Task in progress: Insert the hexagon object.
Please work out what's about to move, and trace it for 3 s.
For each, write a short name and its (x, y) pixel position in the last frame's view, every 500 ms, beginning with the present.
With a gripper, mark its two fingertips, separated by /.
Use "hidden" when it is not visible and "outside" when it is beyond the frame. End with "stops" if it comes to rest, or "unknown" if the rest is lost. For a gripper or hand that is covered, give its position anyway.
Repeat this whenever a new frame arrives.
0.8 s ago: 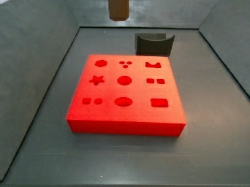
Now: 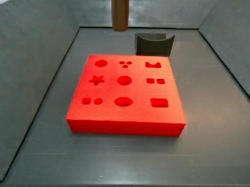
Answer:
brown hexagonal peg: (120, 5) (115, 22) (108, 33) (100, 36) (99, 43) (99, 49) (100, 55)
robot gripper: outside outside (101, 25)/(113, 31) (94, 29)/(105, 34) (93, 36)/(103, 41) (93, 44)/(104, 49) (95, 53)/(104, 59)

